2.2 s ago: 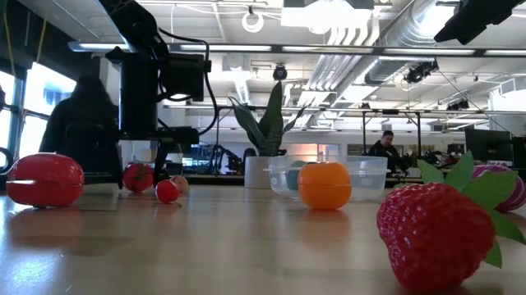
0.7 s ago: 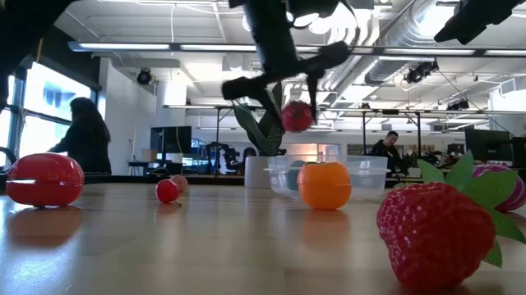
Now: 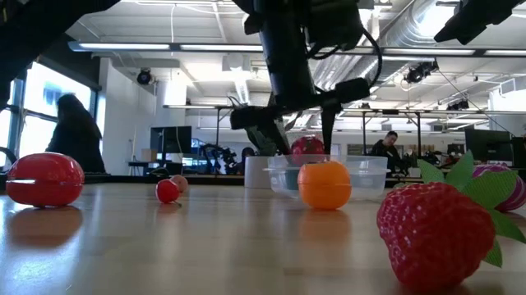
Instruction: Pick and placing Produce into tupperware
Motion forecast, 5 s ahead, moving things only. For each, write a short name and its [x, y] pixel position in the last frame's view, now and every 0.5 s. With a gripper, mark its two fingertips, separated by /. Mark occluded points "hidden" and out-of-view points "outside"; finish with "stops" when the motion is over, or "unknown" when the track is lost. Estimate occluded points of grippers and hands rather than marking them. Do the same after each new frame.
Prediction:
dark red pomegranate: [308, 152] [309, 159] [310, 167] [309, 173] [303, 174] stops
small pink peach: [178, 184] [178, 184] [178, 184] [178, 184] [178, 184] [178, 184] [178, 184] [178, 184] [175, 184] [171, 184] [183, 175]
robot's left gripper: [296, 168]/[327, 162] [295, 175]/[327, 170] [296, 174]/[327, 169] [294, 154]/[325, 147] [198, 95]/[226, 98] [182, 133]/[215, 139] [166, 167]/[206, 166] [162, 191]/[195, 188] [163, 194]/[189, 192] [164, 194]/[180, 193] [164, 194]/[180, 193]

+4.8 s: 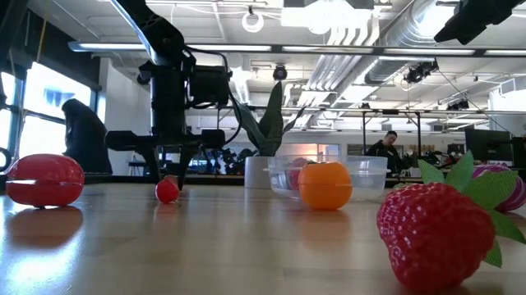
dark red pomegranate: [302, 175] [302, 175] [302, 175] [308, 175] [325, 175] [341, 175] [350, 177] [354, 177] stops
small pink peach: [170, 184] [203, 160] [236, 135] [260, 127] [272, 144] [284, 161] [288, 168] [287, 169] [286, 179] stops
clear plastic tupperware: [327, 178] [327, 178] [327, 178] [325, 178] [321, 177] [317, 177] stops
robot's left gripper: [164, 194]/[180, 193] [177, 185]/[192, 183] [223, 131]/[238, 127] [270, 137]/[286, 133] [287, 155]/[304, 151] [281, 173]/[298, 171] [283, 176]/[300, 174] [280, 179]/[298, 177] [276, 179]/[299, 177] [269, 159]/[297, 156] [204, 92]/[229, 93]

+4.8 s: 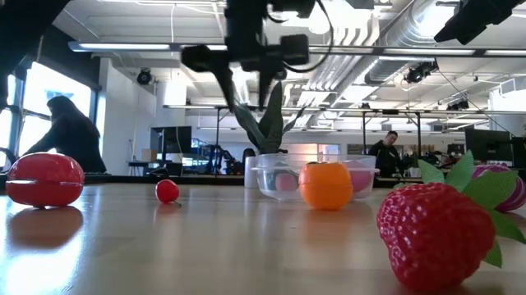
robot's left gripper: [234, 114]/[258, 113] [170, 86]/[196, 89] [166, 135]/[198, 137] [95, 85]/[128, 86] [31, 101]/[82, 108] [33, 122]/[84, 123] [28, 141]/[101, 142] [0, 161]/[98, 165] outside/[90, 205] [4, 211]/[81, 206] [7, 211]/[83, 206]

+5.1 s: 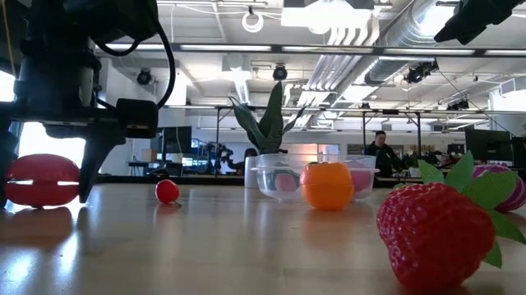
small pink peach: [286, 182] [286, 182] [286, 182] [286, 182] [286, 182] [286, 182] [286, 182] [286, 182] [280, 182] [274, 182] [274, 182]
red toy tomato: [43, 180] [43, 180] [43, 180] [43, 179] [43, 179] [65, 148] [173, 61] [270, 97] hidden hidden hidden
robot's left gripper: [9, 211]/[81, 206] [8, 210]/[81, 206] [6, 210]/[80, 206] [4, 210]/[79, 207] [7, 210]/[80, 206] [29, 187]/[95, 183] [157, 88]/[203, 78] [254, 113]/[291, 104] [275, 139]/[305, 134] [248, 131]/[280, 129] [176, 107]/[220, 115]

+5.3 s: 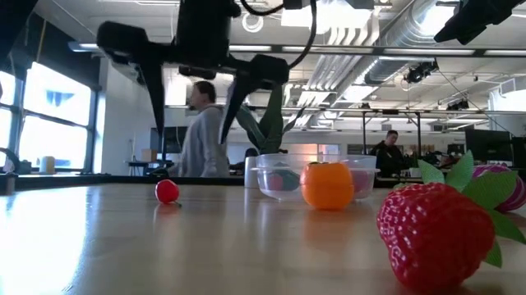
small red cherry: [167, 191] [167, 191] [167, 191] [166, 191] [162, 191] [160, 191] [167, 182] [210, 140] [254, 98] [288, 135] [296, 165]
robot's left gripper: [164, 139]/[218, 145] [144, 177]/[202, 176] [136, 206]/[195, 202] [141, 206]/[190, 204] [147, 207]/[179, 205] [152, 207]/[174, 205] [152, 207]/[173, 206] [164, 199]/[183, 198] [245, 101]/[260, 97] [288, 145]/[301, 142] [287, 173]/[302, 170]

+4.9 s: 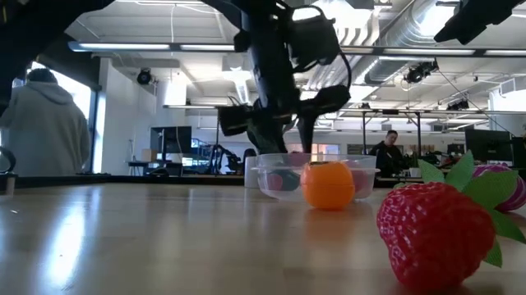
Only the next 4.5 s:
small red cherry: [297, 162] [294, 176] [295, 180] stops
robot's left gripper: [292, 169]/[307, 166] [289, 185]/[304, 182] [289, 178]/[311, 174] [282, 114]/[306, 111] [292, 154]/[322, 148] [297, 168]/[361, 153] [304, 185]/[374, 168] [299, 209]/[370, 195] [301, 211]/[369, 198] [305, 209]/[347, 202]

